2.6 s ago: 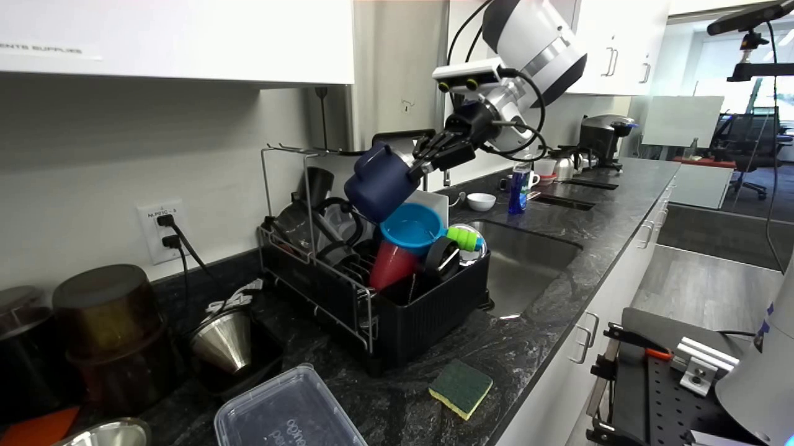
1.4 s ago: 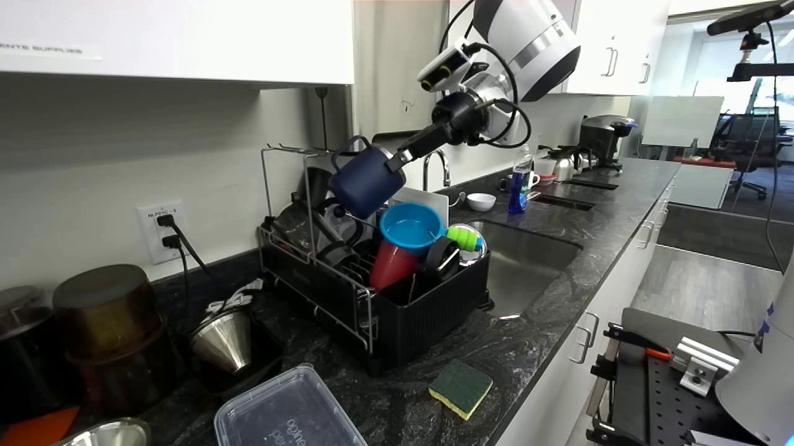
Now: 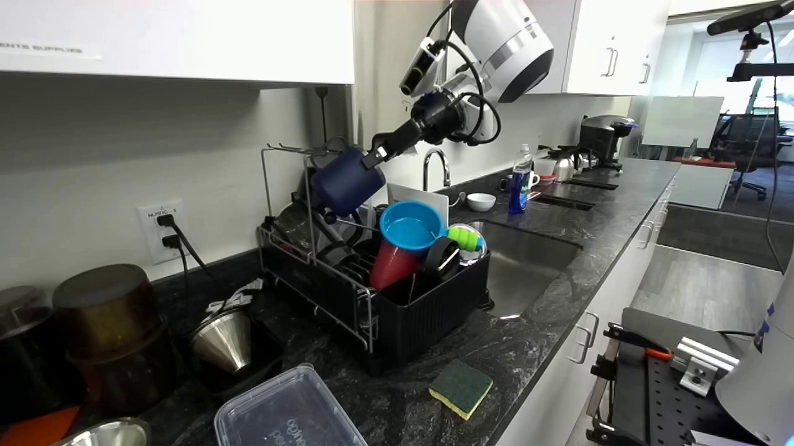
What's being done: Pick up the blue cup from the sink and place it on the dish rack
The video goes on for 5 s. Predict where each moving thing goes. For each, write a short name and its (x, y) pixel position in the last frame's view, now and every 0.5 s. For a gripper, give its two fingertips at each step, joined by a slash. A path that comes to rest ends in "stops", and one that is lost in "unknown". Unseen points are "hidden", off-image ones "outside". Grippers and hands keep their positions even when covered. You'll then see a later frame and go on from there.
gripper: (365, 168)/(364, 168) (364, 167)/(363, 167) (366, 168)/(366, 169) (365, 170)/(364, 171) (364, 170)/(364, 171) (364, 170)/(364, 171) (365, 168)/(363, 172) (370, 160)/(365, 169) (374, 149)/(368, 160) (389, 142)/(380, 148) (409, 134)/(397, 136)

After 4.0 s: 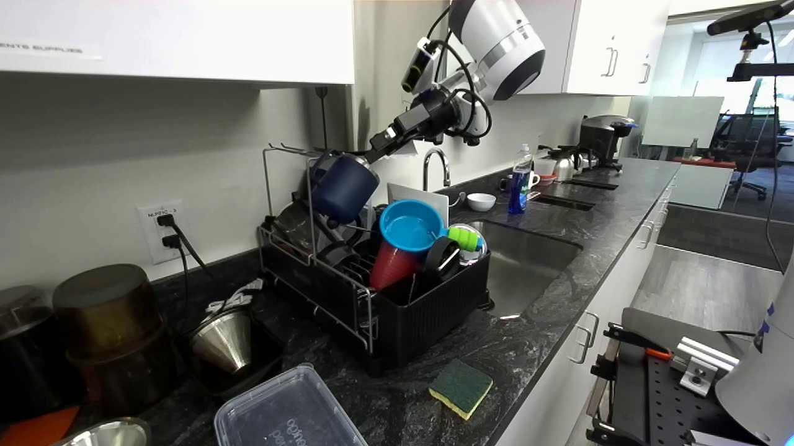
gripper: (374, 149)/(368, 160) (389, 142)/(380, 148) (409, 134)/(397, 136) (448, 117)/(418, 125) (503, 98)/(453, 114) (536, 125)/(479, 135) (554, 139)/(500, 147) (558, 137)/(507, 142) (564, 137)/(514, 135) (579, 139)/(536, 135) (570, 145)/(531, 137)

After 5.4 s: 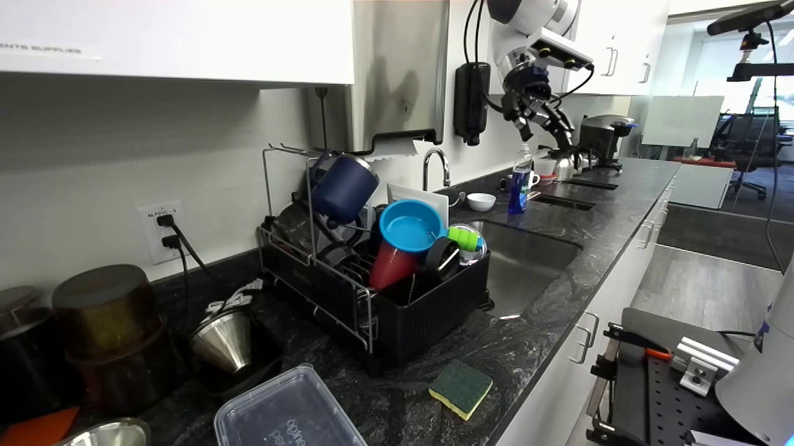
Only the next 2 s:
gripper: (564, 151)/(530, 140) (560, 158)/(531, 147) (557, 167)/(532, 156) (554, 173)/(530, 163) (554, 173)/(530, 163)

